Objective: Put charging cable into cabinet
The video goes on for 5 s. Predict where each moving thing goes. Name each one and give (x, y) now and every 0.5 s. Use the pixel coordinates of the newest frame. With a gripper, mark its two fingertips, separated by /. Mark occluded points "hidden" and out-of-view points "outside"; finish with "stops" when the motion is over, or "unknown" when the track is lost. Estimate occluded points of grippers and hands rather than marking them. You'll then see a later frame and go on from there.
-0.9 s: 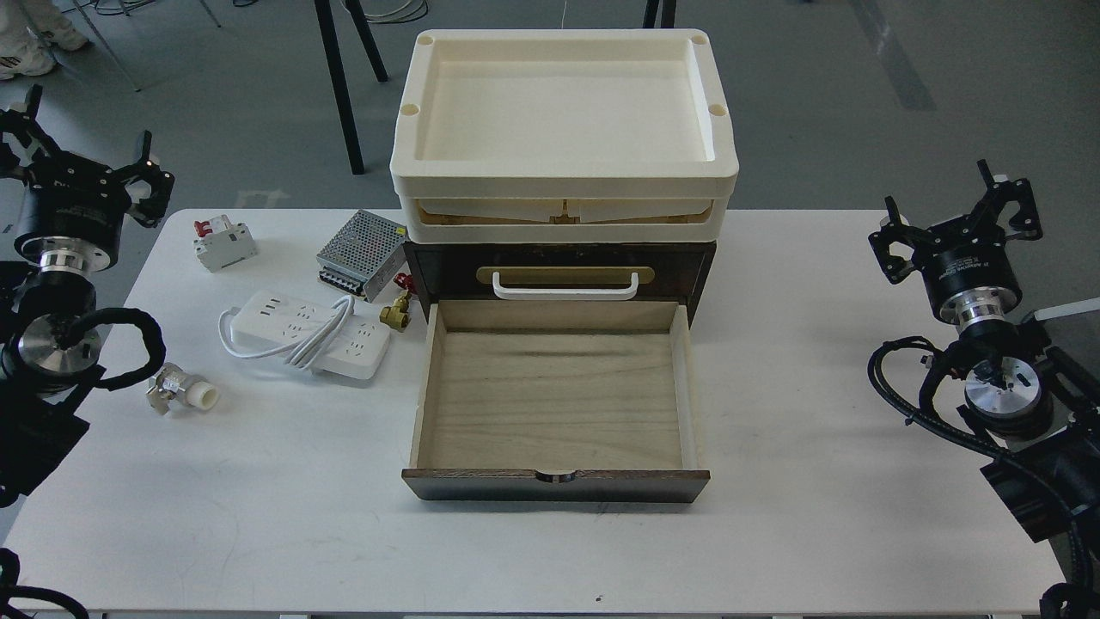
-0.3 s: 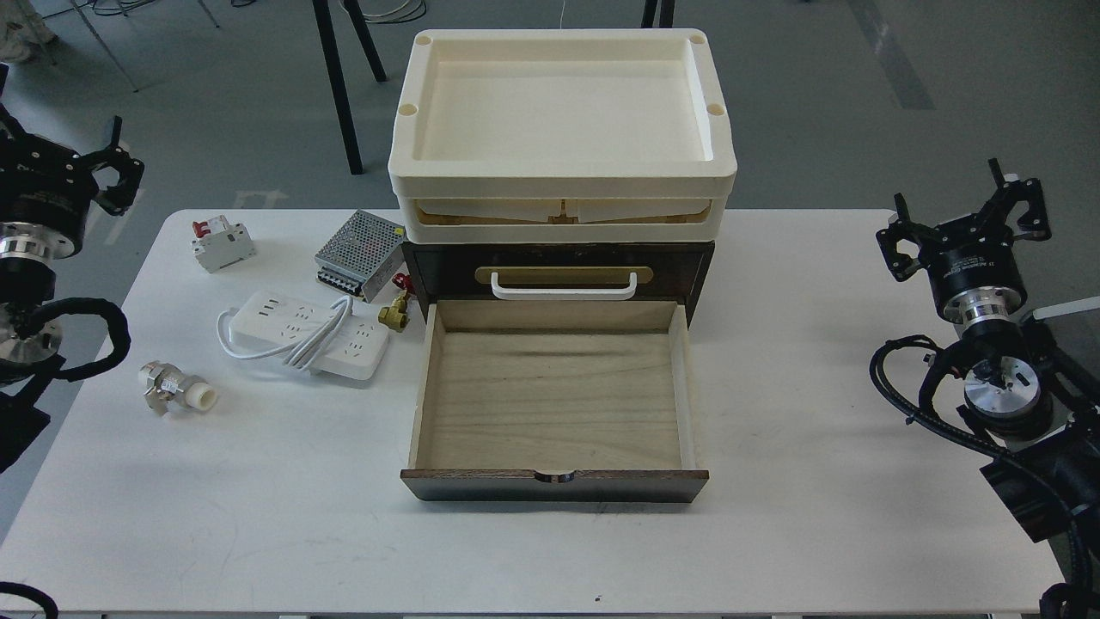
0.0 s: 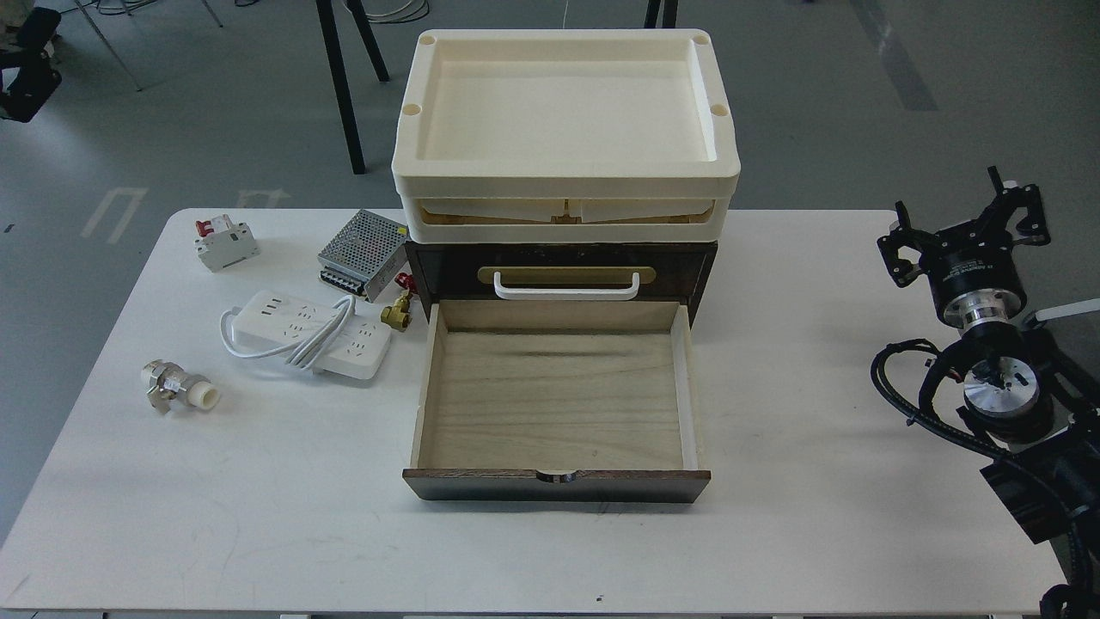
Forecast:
white power strip with cable: (309, 335) (309, 335) (309, 335) (309, 335) (309, 335) (309, 335) (306, 332) (301, 235) (311, 43) (607, 198) (604, 356)
robot's left gripper: outside/(53, 19) (294, 102)/(248, 107) (354, 249)/(298, 226) (367, 319)/(326, 282) (357, 331)/(316, 298) (356, 327)/(335, 311) (338, 321)/(336, 319) (278, 251)/(275, 249) outside (643, 145)/(642, 143) (605, 351)/(603, 348)

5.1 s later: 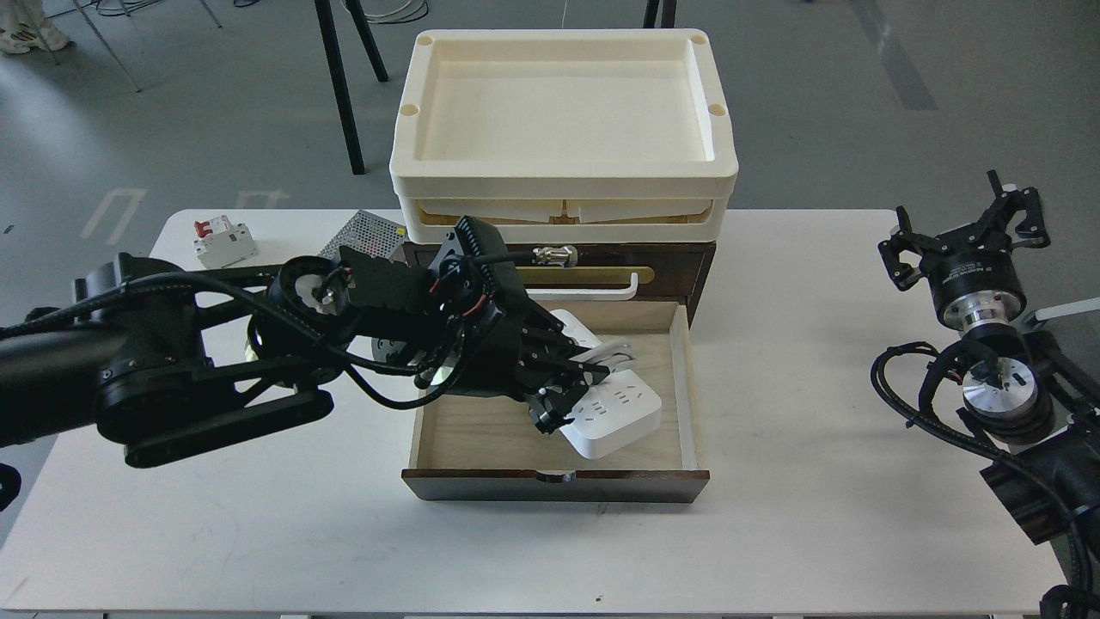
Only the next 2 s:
white power strip with cable: (584, 383) (548, 380) (534, 409) stops
robot's left gripper: (597, 374)/(596, 371) (558, 365)/(556, 361) (569, 393)/(528, 340) outside/(635, 69) outside

